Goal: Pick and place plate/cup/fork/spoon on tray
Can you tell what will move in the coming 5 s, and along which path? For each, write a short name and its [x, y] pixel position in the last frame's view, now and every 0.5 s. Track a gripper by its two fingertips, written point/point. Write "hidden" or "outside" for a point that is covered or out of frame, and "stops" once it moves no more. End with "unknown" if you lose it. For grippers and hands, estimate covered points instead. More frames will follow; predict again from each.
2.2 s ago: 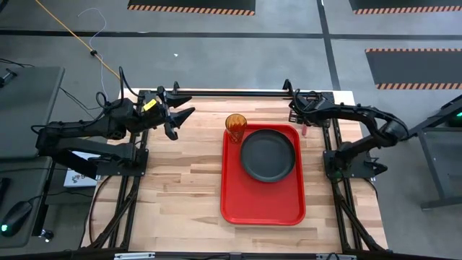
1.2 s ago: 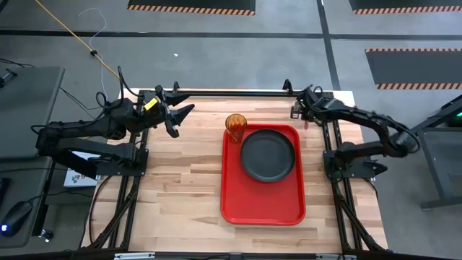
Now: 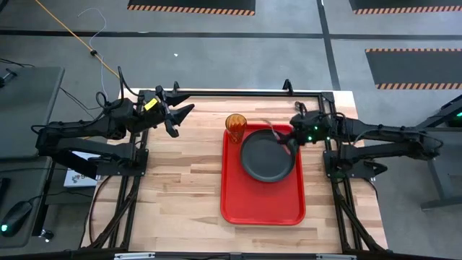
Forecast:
pink-handled fork: [277, 136] [271, 135] [259, 134] [247, 136] [237, 140] [230, 139] [226, 135] [221, 131] [221, 137] [228, 147] [234, 148]
robot's left gripper: [191, 95]/[194, 104] [192, 99]/[194, 108] [205, 107]/[204, 116] [225, 119]/[221, 129] [240, 132]/[232, 144] [241, 137]/[233, 149] [237, 142]/[236, 143] [227, 131]/[226, 132] [225, 138]/[225, 139] [231, 144]/[231, 144] [235, 147]/[235, 148]
robot's right gripper: [278, 142]/[278, 142] [271, 142]/[270, 141] [257, 144]/[256, 143] [245, 145]/[244, 144] [236, 149]/[235, 149] [234, 153]/[233, 152] [234, 153]/[233, 152] [241, 143]/[238, 137] [238, 134]/[241, 125] [233, 130]/[235, 121] [231, 129]/[233, 124]

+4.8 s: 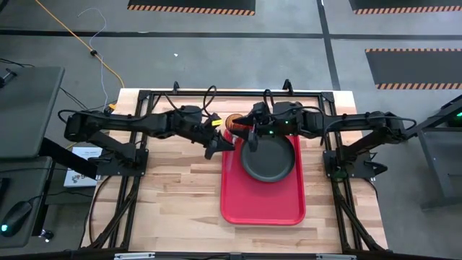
pink-handled fork: [232, 149] [237, 147] [254, 156] [274, 174] [266, 181] [269, 184] [274, 190] [269, 173] [275, 141] [275, 131] [275, 128]
robot's left gripper: [234, 148]/[235, 148] [235, 145]/[235, 146] [236, 130]/[237, 135] [238, 101]/[238, 111] [238, 101]/[238, 110] [238, 101]/[238, 110] [238, 101]/[238, 110] [239, 102]/[238, 111] [241, 115]/[241, 121] [257, 131]/[261, 130] [260, 128]/[263, 127]
robot's right gripper: [230, 131]/[233, 123] [233, 127]/[233, 127] [259, 129]/[259, 129] [277, 166]/[277, 166] [271, 171]/[271, 171] [280, 170]/[280, 170] [284, 174]/[284, 174] [284, 158]/[284, 158] [296, 128]/[296, 128] [296, 119]/[296, 119] [297, 117]/[297, 117]

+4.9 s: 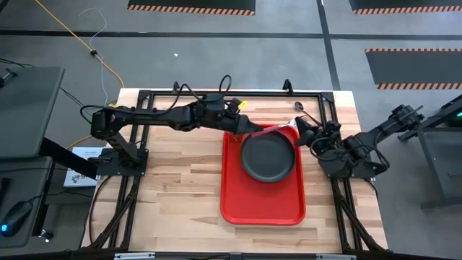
pink-handled fork: [275, 129] [275, 125] [275, 122] [275, 120] [271, 119] [266, 131] [262, 179] [261, 192] [265, 192] [265, 188] [270, 192]
robot's left gripper: [259, 129]/[263, 129] [261, 127]/[264, 125] [262, 124]/[265, 122] [263, 122]/[264, 122] [261, 116]/[261, 116] [243, 128]/[243, 128] [244, 179]/[244, 179] [242, 192]/[243, 192] [253, 198]/[254, 198] [253, 189]/[254, 189] [261, 194]/[262, 194]
robot's right gripper: [297, 117]/[297, 117] [299, 113]/[299, 113] [299, 112]/[299, 112] [299, 111]/[299, 111] [303, 108]/[307, 108] [318, 101]/[324, 100] [323, 100]/[329, 99] [314, 108]/[319, 107] [307, 115]/[312, 113] [305, 116]/[311, 115] [304, 118]/[310, 116]

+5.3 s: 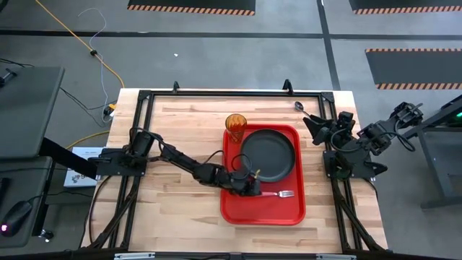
robot's left gripper: [260, 194]/[261, 194] [256, 193]/[258, 194] [256, 193]/[258, 193] [254, 193]/[260, 194] [254, 190]/[261, 191] [252, 190]/[260, 191] [247, 185]/[255, 188] [249, 184]/[256, 186] [250, 180]/[258, 182] [261, 181]/[267, 183] [260, 147]/[260, 152]

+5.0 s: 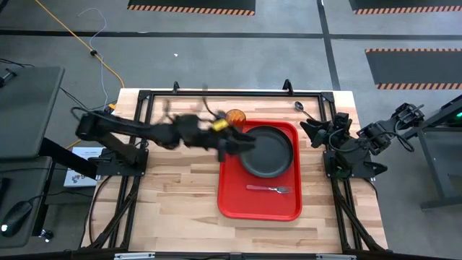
dark-handled spoon: [308, 113] [308, 113] [308, 113] [308, 113] [308, 113] [308, 113] [308, 114] [300, 116] [289, 120] stops
robot's left gripper: [258, 143]/[257, 149] [233, 107]/[235, 115] [225, 96]/[222, 103] [216, 89]/[212, 95] [217, 88]/[213, 93] [219, 93]/[215, 98] stops
robot's right gripper: [301, 122]/[307, 119] [300, 117]/[309, 116] [301, 116]/[313, 114] [302, 118]/[313, 116] [302, 113]/[312, 113] [302, 108]/[312, 110] [301, 109]/[311, 111] [293, 114]/[304, 115] [281, 111]/[290, 114] [280, 118]/[290, 116] [283, 119]/[291, 117]

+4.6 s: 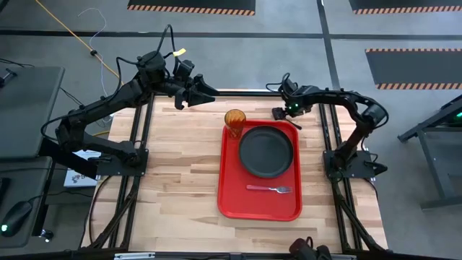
dark-handled spoon: [288, 120] [289, 119] [297, 117] [284, 118] [264, 120] [248, 122] [244, 126] [244, 127] [243, 128] [242, 128] [238, 139]
robot's left gripper: [219, 94]/[215, 99] [219, 94]/[215, 99] [219, 94]/[215, 99] [219, 93]/[215, 98] [233, 103]/[233, 105] [232, 106]/[238, 106] [234, 114]/[240, 114] [236, 119]/[243, 120] [239, 119]/[239, 119] [237, 118]/[237, 118] [231, 128]/[231, 128]
robot's right gripper: [280, 118]/[290, 116] [286, 119]/[292, 117] [297, 117]/[297, 117] [282, 107]/[283, 107] [254, 117]/[254, 117] [252, 123]/[252, 123] [248, 127]/[248, 127] [247, 129]/[247, 129] [247, 129]/[247, 129] [248, 132]/[251, 129] [240, 130]/[244, 120]

